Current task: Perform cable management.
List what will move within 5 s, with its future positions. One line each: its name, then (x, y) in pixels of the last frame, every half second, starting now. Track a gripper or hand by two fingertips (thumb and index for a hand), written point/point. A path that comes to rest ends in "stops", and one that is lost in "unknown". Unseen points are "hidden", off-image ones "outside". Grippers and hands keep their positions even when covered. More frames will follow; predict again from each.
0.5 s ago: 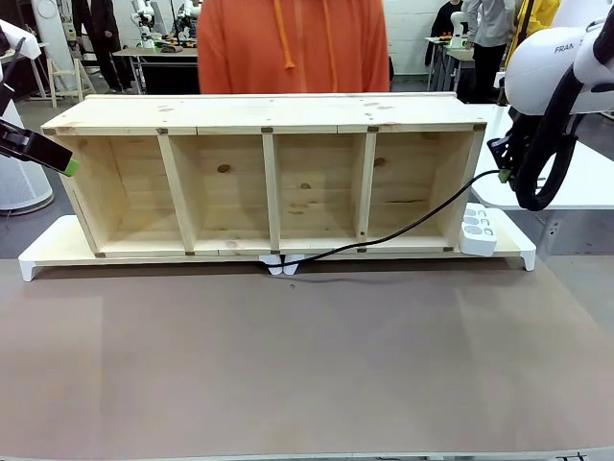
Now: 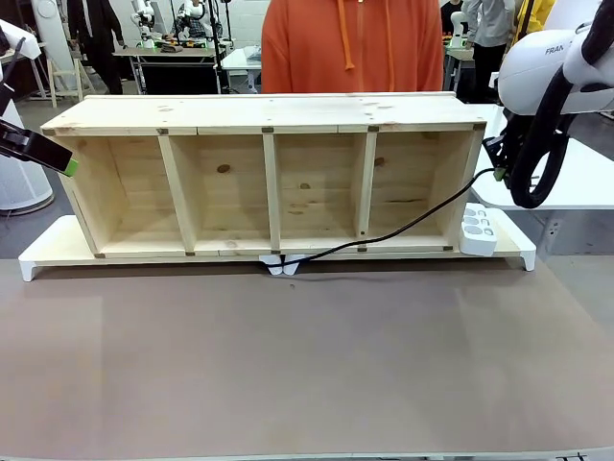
black power cable with plug: (398, 231) (398, 231) (398, 231) (398, 231) (398, 230) (399, 228) (404, 235) (410, 245) (419, 265) (443, 281) (456, 284)
human hand: outside outside (483, 173)/(475, 186) (479, 173)/(474, 185) (477, 174)/(476, 186) (479, 177)/(478, 190) (492, 184)/(493, 196) (508, 192)/(512, 203) (531, 201)/(534, 213) (588, 205)/(588, 219) (611, 206)/(612, 217)
robot's right gripper: (506, 178)/(499, 178) (507, 178)/(500, 179) (507, 178)/(500, 179) (508, 178)/(500, 179) (515, 178)/(496, 180) (524, 174)/(488, 178) stops

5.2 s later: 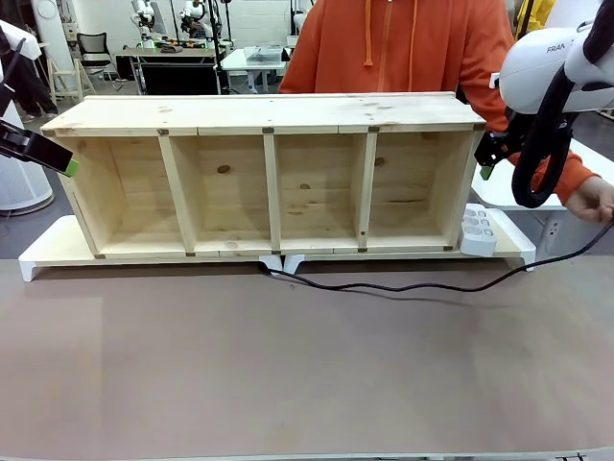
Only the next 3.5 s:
black power cable with plug: (457, 289) (470, 290) (484, 290) (495, 291) (495, 291) (493, 290) (493, 290) (476, 284)
human hand: (610, 206)/(612, 217) (561, 208)/(566, 216) (511, 209)/(518, 216) (471, 210)/(480, 216) (471, 211)/(480, 218) (468, 209)/(471, 216) (468, 224)/(494, 220) (479, 212)/(488, 204)

